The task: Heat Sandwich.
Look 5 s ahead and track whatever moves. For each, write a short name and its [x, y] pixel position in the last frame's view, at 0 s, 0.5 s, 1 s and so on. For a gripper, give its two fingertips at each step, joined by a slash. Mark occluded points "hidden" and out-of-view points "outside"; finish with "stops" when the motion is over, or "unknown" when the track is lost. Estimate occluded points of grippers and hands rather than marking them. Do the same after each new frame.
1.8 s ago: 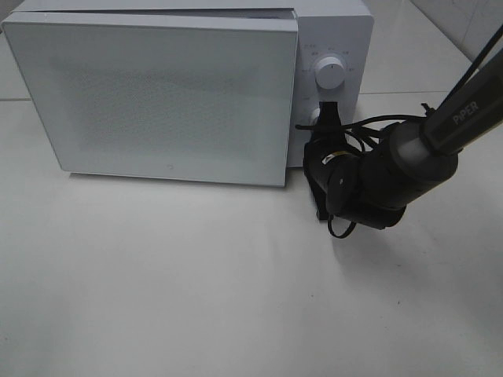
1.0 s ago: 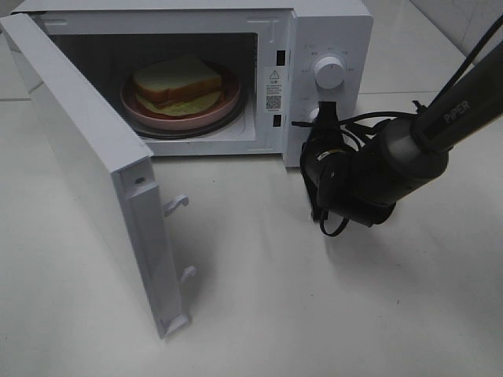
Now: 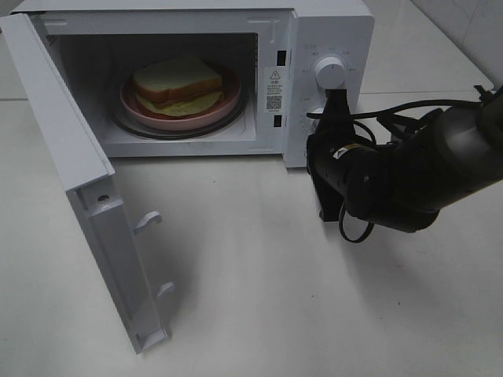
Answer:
right gripper: [317, 155]/[317, 149] [299, 162]/[300, 156] [289, 169]/[292, 163] [314, 177]/[316, 170] [339, 186]/[340, 178] [355, 199]/[356, 185] [358, 219]/[359, 190] [361, 241]/[362, 185] [359, 235]/[358, 162] [339, 205]/[336, 135] [289, 184]/[286, 117]

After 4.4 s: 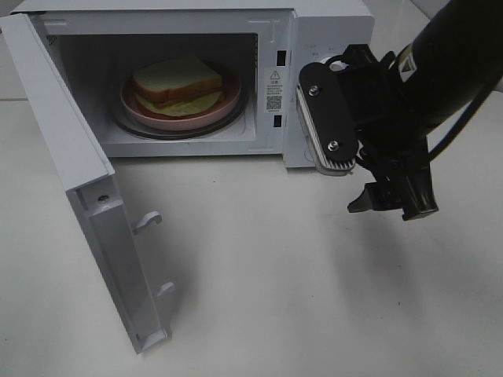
pink plate: [181, 97] [181, 97] [181, 97] [181, 97] [181, 97] [181, 97] [181, 98] [180, 99] [180, 101] [181, 103] [189, 121]
sandwich: [178, 86] [178, 86] [178, 86] [178, 86] [178, 86] [178, 86] [177, 87] [176, 88] [176, 90] [175, 91] [182, 109]
right gripper: [349, 209]/[346, 138] [299, 188]/[296, 121] [253, 168]/[250, 105] [223, 155]/[221, 95] [204, 147]/[202, 88] [193, 137]/[191, 98] [189, 132]/[189, 116] [192, 134]/[192, 125] [198, 138]/[198, 129] [204, 142]/[204, 134] [224, 162]/[224, 153]

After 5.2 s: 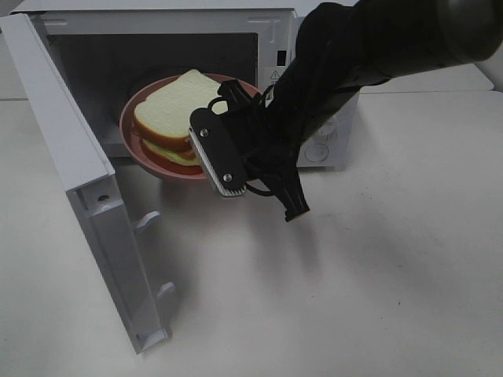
pink plate: [195, 127] [235, 147] [280, 161] [325, 176] [369, 190] [407, 174] [444, 157] [477, 156] [496, 160] [501, 173] hidden
sandwich: [187, 117] [227, 136] [273, 148] [318, 160] [364, 172] [404, 157] [445, 141] [482, 143] [501, 140] hidden hidden
right gripper: [233, 170]/[233, 160] [283, 192]/[283, 182] [329, 213]/[329, 201] [375, 234]/[375, 220] [420, 255]/[420, 240] [447, 236]/[447, 222] [473, 218]/[473, 204] [487, 215]/[487, 202] [493, 219]/[494, 207] [501, 228]/[501, 216] outside

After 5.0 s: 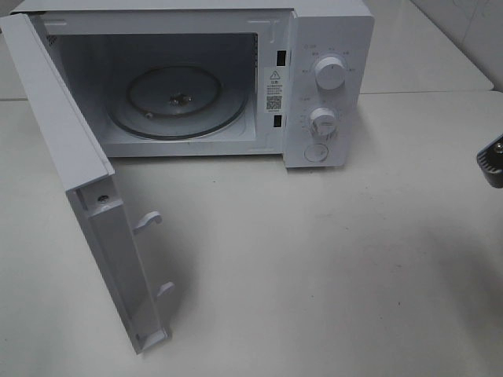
pink plate: hidden hidden [501, 236] [501, 275] [501, 271] [501, 266] stops
right gripper: outside [501, 259]/[501, 247] [501, 263]/[501, 252] [476, 279]/[481, 269] [456, 272]/[462, 263] [444, 268]/[453, 259] [427, 270]/[457, 252] [416, 272]/[465, 246] [434, 267]/[478, 238] [456, 253]/[501, 232] outside

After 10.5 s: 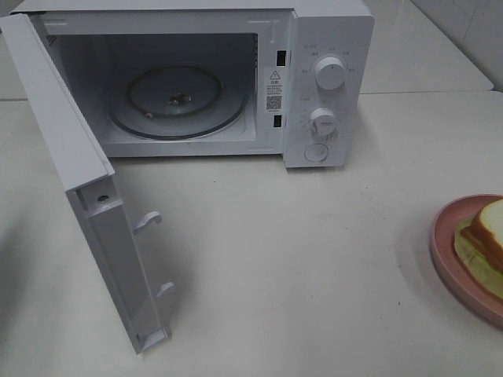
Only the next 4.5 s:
white microwave door: [82, 168] [82, 168] [86, 166] [125, 137] [156, 109] [159, 97] [159, 96] stops
left gripper: outside outside [36, 119]/[39, 125] [65, 107]/[69, 112] [104, 97]/[109, 103] [147, 94]/[152, 99] [191, 82]/[195, 87] [217, 82]/[222, 87] [220, 84]/[225, 88] [222, 85]/[226, 90]

